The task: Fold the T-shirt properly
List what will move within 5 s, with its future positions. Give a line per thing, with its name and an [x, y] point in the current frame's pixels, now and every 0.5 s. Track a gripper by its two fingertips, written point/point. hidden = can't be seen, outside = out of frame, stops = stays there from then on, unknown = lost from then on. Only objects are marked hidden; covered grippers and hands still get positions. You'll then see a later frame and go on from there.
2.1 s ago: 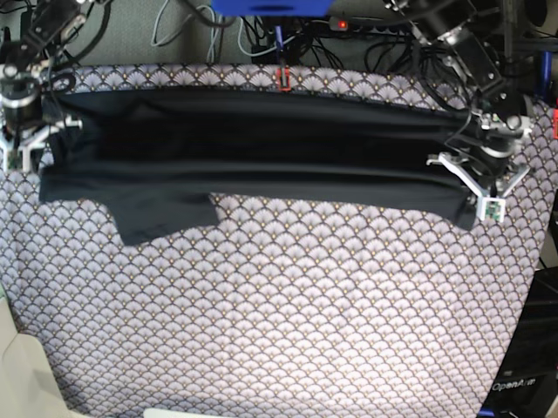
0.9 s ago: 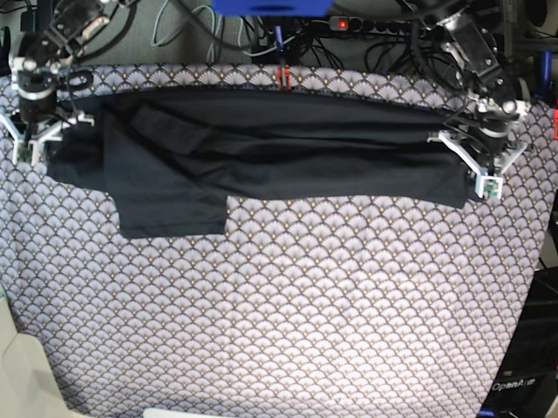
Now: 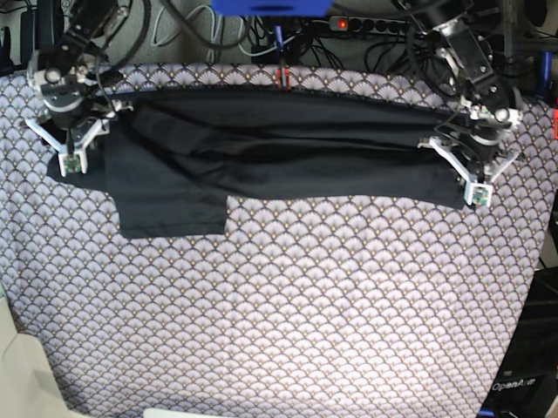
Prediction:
robot's left gripper: [457, 180]/[456, 180] [455, 181]/[453, 181] [455, 182]/[454, 181] [456, 182]/[454, 181] [456, 181]/[454, 181] [456, 180]/[455, 180] [457, 180]/[455, 180] [457, 180]/[455, 180] [469, 180]/[467, 179] [478, 182]/[476, 181] [479, 179]/[477, 179]
robot's right gripper: [96, 143]/[75, 147] [89, 156]/[68, 158] [108, 156]/[86, 160] [108, 155]/[87, 159] [113, 150]/[92, 154] [121, 143]/[100, 148] [119, 137]/[118, 137] [105, 148]/[104, 149] [100, 130]/[99, 131] [79, 119]/[78, 119] [78, 123]/[75, 124]

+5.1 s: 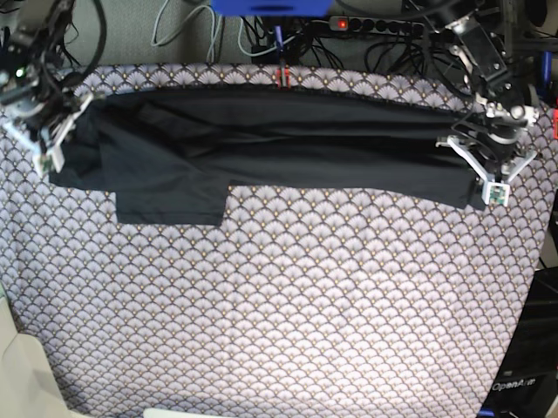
robot's right gripper: [74, 133]/[69, 134] [102, 152]/[79, 160] [112, 156]/[87, 164] [114, 149]/[90, 154] [116, 146]/[92, 151] [106, 142]/[105, 142] [113, 136]/[95, 140] [118, 138]/[97, 143] [132, 135]/[111, 138] [126, 138]/[123, 139] [104, 137]/[102, 137]

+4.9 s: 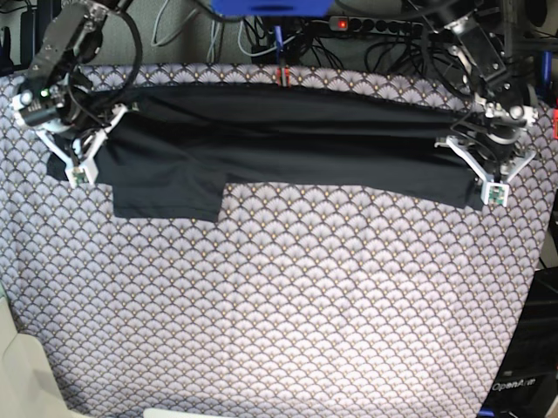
black T-shirt: [252, 144] [255, 140] [258, 137] stops
robot's left gripper: [477, 180]/[476, 179] [486, 176]/[484, 176] [485, 172]/[484, 171] [485, 169]/[484, 169] [489, 161]/[478, 159] [508, 153]/[497, 152] [531, 151]/[520, 152] [521, 145]/[511, 146] stops
robot's right gripper: [107, 137]/[105, 138] [101, 125]/[99, 125] [96, 104]/[94, 104] [107, 97]/[105, 98] [119, 95]/[105, 100] [87, 100]/[72, 103] [80, 137]/[67, 140] [116, 154]/[108, 158] [121, 193]/[103, 201] [132, 184]/[113, 189] [135, 189]/[118, 192]

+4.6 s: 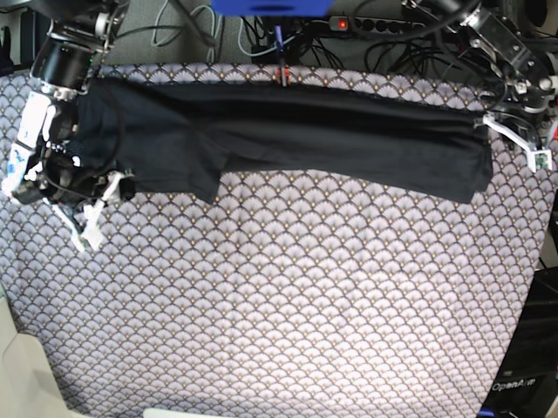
robot's left gripper: [520, 145]/[509, 146] [521, 143]/[510, 145] [522, 149]/[512, 150] [522, 152]/[512, 154] [522, 152]/[512, 154] [525, 153]/[515, 154] [525, 151]/[514, 152] [525, 150]/[515, 151] [532, 155]/[517, 157] [535, 155]/[498, 162] [525, 166]/[491, 170]
robot's right gripper: [132, 192]/[113, 197] [134, 193]/[117, 196] [135, 187]/[117, 190] [136, 178]/[129, 179] [122, 188]/[117, 190] [105, 158]/[100, 160] [82, 137]/[77, 139] [93, 127]/[83, 131] [104, 128]/[93, 132] stops

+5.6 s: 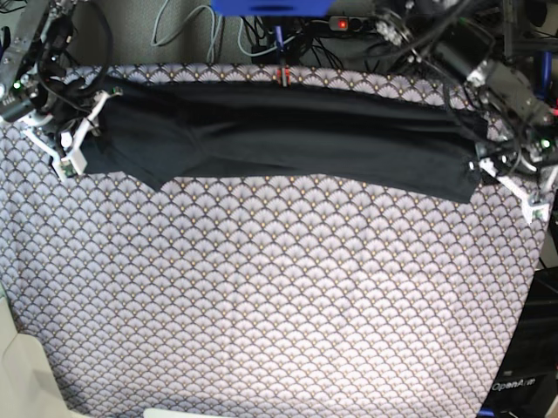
black T-shirt: [262, 135] [262, 135] [262, 134] [261, 132] [261, 130] [254, 130] [238, 132] [215, 133] [205, 132] [202, 130] [202, 127]
robot's left gripper: [518, 168]/[485, 172] [489, 170]/[457, 175] [483, 155]/[453, 162] [464, 156]/[447, 158] [456, 153]/[451, 153] [441, 174]/[436, 173] [368, 178]/[363, 175] [269, 168]/[264, 165] [245, 170]/[240, 167] [239, 153]/[234, 150] [247, 148]/[218, 127]

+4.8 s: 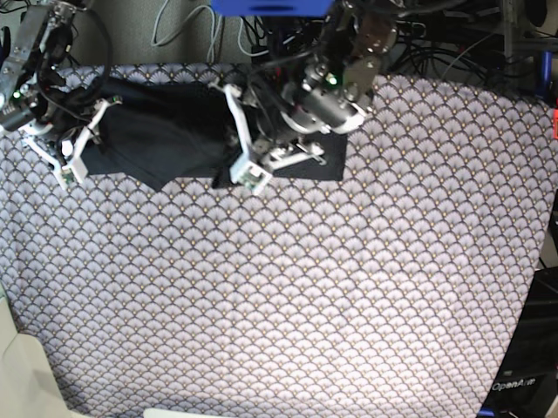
robot's left gripper: [238, 142]/[229, 136] [248, 150]/[219, 129] [259, 147]/[255, 144] [296, 140]/[296, 140] [303, 138]/[303, 138] [309, 135]/[309, 135] stops
robot's right gripper: [105, 136]/[94, 140] [105, 134]/[94, 138] [105, 134]/[94, 138] [91, 138]/[83, 141] [74, 142]/[65, 146] [71, 135]/[57, 141] [70, 141]/[53, 148] [79, 145]/[55, 153] [82, 139]/[59, 145] [68, 142]/[45, 148] [74, 146]/[52, 148]

